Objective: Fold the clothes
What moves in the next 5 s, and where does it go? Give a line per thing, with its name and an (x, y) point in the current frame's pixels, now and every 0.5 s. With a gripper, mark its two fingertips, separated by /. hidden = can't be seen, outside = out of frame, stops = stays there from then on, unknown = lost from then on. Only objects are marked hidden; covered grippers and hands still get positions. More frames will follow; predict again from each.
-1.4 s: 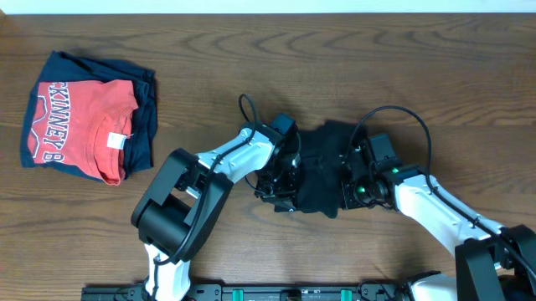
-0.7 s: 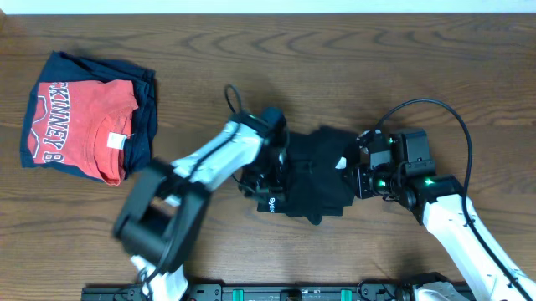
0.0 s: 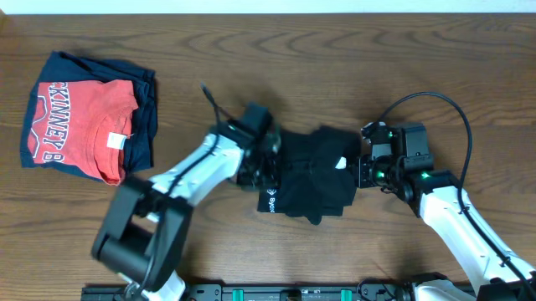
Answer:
black folded garment: (308, 173) (303, 165) (299, 157) (296, 150) (297, 151) (258, 143) (127, 86) (92, 114) (90, 115) stops
robot's left gripper: (278, 192)/(279, 192) (262, 146)/(263, 146) (246, 153)/(272, 146) (246, 157)/(273, 143) (291, 159)/(303, 153) (250, 162)/(251, 161) (102, 98)/(103, 96) (71, 152)/(90, 121) (22, 140)/(51, 109) (113, 148)/(165, 150) (130, 165)/(183, 175)
robot's right gripper: (348, 164)/(351, 163) (336, 142)/(343, 141) (326, 164)/(332, 164) (326, 168)/(332, 167) (327, 168)/(332, 168) (342, 165)/(347, 165) (344, 162)/(349, 162) (345, 167)/(350, 167) (346, 166)/(350, 165) (373, 153)/(398, 144) (382, 204)/(430, 182)

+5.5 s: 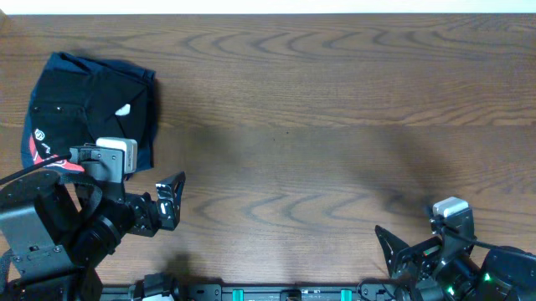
robot's left gripper: (131, 164)/(183, 173) (131, 164)/(183, 173) (131, 164)/(183, 173) (131, 164)/(183, 173) (131, 164)/(183, 173) (120, 137)/(178, 153) (148, 159)/(200, 179) (162, 158)/(208, 175) (170, 163)/(213, 179) stops
robot's right gripper: (378, 224)/(423, 207) (389, 179)/(438, 169) (374, 173)/(418, 164) stops

